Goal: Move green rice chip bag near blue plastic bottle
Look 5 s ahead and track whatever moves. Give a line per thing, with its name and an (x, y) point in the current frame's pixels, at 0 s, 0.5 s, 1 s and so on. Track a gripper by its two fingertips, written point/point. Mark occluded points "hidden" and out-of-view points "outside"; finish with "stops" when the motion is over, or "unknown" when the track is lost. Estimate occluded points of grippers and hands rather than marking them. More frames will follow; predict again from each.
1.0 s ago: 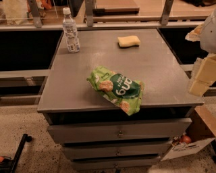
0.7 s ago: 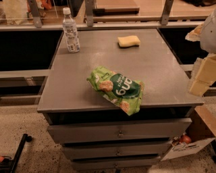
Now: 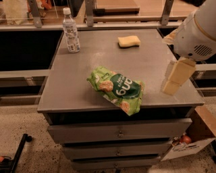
green rice chip bag: (117, 90) (117, 90) (117, 90) (116, 90) (115, 90) (114, 91) (112, 91) (111, 90) (109, 89) (108, 75) (105, 66)
robot gripper: (165, 96)/(163, 41) (145, 99)/(145, 50) (132, 104)/(134, 59) (122, 106)/(126, 66) (117, 104)/(121, 73) (112, 103)/(116, 80) (110, 102)/(113, 83) (109, 100)/(112, 83) (108, 97)/(111, 81) (107, 84)/(110, 68) (104, 75)/(106, 59)

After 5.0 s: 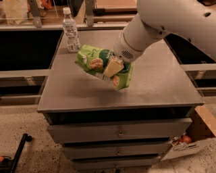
green rice chip bag: (105, 66) (98, 62) (90, 59) (83, 59) (83, 58) (84, 57) (85, 57) (85, 56) (85, 56) (86, 57) (86, 58)
robot gripper: (104, 75)/(106, 59) (98, 70)/(100, 56) (90, 68)/(92, 54) (85, 67)/(86, 53) (85, 66)/(86, 52) (86, 65)/(88, 51) (87, 64)/(88, 51) (88, 63)/(89, 50) (87, 63)/(88, 50) (88, 68)/(88, 46) (89, 72)/(88, 41)

